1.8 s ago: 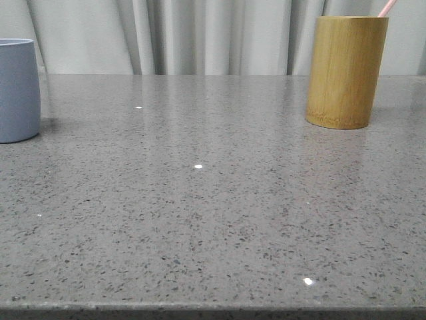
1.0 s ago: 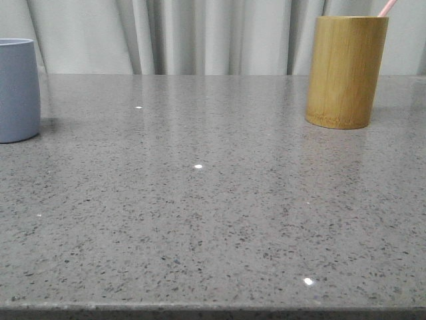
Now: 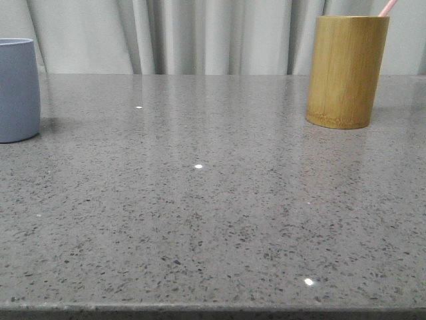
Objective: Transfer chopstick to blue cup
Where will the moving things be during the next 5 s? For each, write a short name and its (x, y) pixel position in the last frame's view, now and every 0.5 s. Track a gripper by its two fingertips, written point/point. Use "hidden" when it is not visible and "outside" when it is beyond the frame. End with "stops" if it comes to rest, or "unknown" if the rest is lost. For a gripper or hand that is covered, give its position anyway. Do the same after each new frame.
blue cup: (8, 90) (8, 90) (8, 90) (8, 90) (8, 90) (9, 88) (10, 85) (85, 50) (151, 65) (217, 80) (232, 83)
black gripper: outside outside outside outside outside outside outside (40, 25)/(51, 19) (112, 41)/(124, 36) (185, 58)/(198, 53) (200, 65)/(214, 59)

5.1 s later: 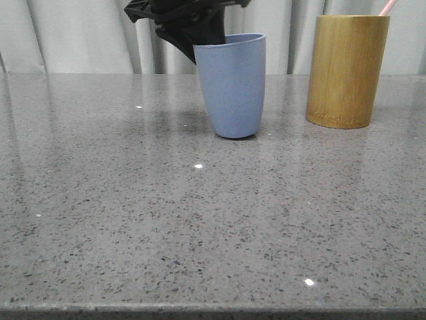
pink chopstick: (375, 27) (375, 27) (375, 27) (375, 27) (375, 27) (375, 27) (375, 27) (375, 27) (375, 26) (379, 18) (363, 4)
black gripper: (200, 65)/(215, 60) (195, 62)/(241, 56) (188, 28)/(238, 21) outside outside outside outside outside outside outside outside

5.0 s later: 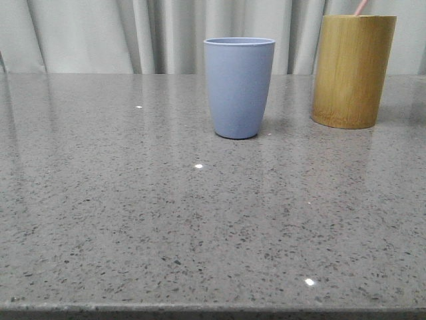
pink chopstick: (363, 4) hidden (245, 8) (266, 32) (273, 33) stops

